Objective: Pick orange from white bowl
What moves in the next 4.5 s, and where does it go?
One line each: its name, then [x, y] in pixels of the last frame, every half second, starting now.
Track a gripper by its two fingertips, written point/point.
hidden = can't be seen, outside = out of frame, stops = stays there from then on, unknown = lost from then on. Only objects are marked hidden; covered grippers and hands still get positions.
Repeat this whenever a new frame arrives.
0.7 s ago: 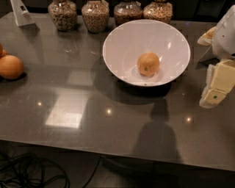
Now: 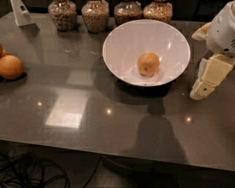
robot gripper: [192, 97]/[193, 37] [176, 84]/[181, 31] [164, 75]/[173, 30] [157, 71]/[168, 33] [153, 73]/[163, 35] [150, 75]/[157, 37] [145, 75]/[151, 42] [143, 75]/[145, 49] [143, 77]/[145, 54] [144, 77]/[144, 57]

